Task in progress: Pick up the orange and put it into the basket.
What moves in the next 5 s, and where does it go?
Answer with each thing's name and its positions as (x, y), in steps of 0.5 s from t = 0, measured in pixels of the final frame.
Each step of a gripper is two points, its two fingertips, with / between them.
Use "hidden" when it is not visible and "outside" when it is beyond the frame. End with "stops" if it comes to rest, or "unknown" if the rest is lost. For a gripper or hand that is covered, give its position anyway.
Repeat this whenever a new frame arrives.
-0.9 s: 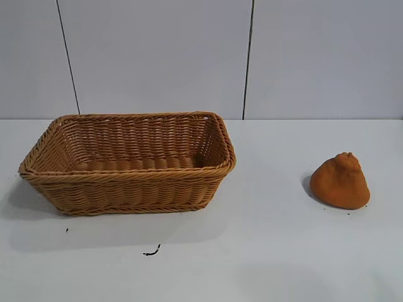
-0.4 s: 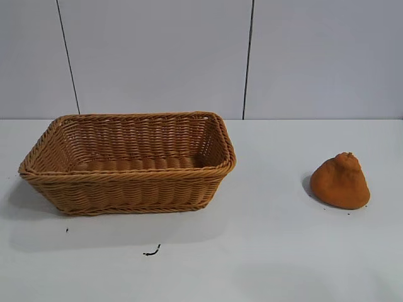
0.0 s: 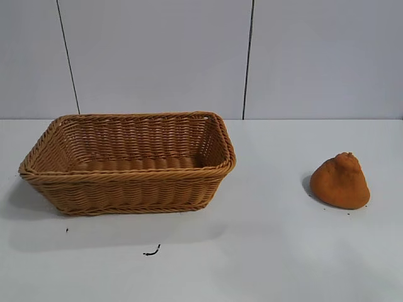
orange with a knobby top: (341, 182) (341, 182) (341, 182) (341, 182) (345, 165) (319, 94) (247, 114) (170, 148) (158, 166) stops
black robot gripper: outside outside (329, 162)/(385, 171) (333, 170)/(373, 176) (343, 159)/(366, 156) (322, 88)/(341, 79) (249, 108)/(266, 99) (171, 144)/(186, 135) (143, 147)/(185, 144) (147, 106)/(205, 102) (227, 77)/(283, 75)

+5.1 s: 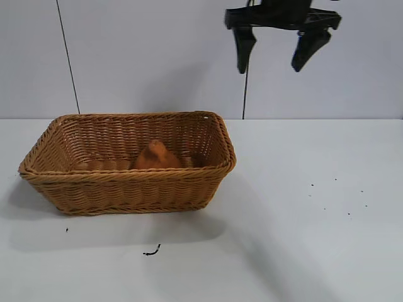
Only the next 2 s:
black robot gripper: (242, 73)/(297, 71) (313, 90)/(371, 92) (341, 96)/(402, 95) outside outside

